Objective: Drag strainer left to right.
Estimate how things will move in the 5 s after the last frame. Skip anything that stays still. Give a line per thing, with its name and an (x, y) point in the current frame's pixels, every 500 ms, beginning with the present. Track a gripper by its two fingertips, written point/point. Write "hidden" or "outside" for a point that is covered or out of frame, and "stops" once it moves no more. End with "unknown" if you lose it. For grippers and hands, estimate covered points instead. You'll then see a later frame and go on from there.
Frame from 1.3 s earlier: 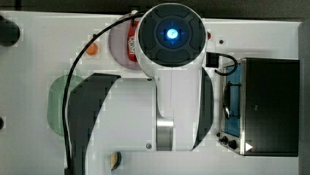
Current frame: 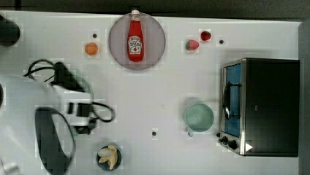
green oval strainer: (70, 105) (70, 105) (71, 105) (74, 104) (77, 104) (83, 101) (97, 98) (120, 100) (144, 102) (160, 103) (165, 105)
gripper: (87, 120)/(70, 97) (64, 135)/(57, 112) (69, 125)/(66, 104) (85, 114)/(85, 95) (93, 113)/(93, 95) (99, 110)/(100, 91) (112, 106)/(114, 87) (134, 109)/(137, 90) (156, 111)/(158, 93) (171, 111)/(172, 93) (177, 113)/(177, 94)

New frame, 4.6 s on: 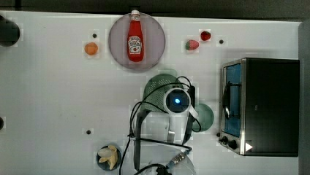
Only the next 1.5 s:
gripper: (174, 114)/(175, 95) (175, 111)/(173, 91) (170, 115)/(159, 93) (186, 131)/(165, 102)

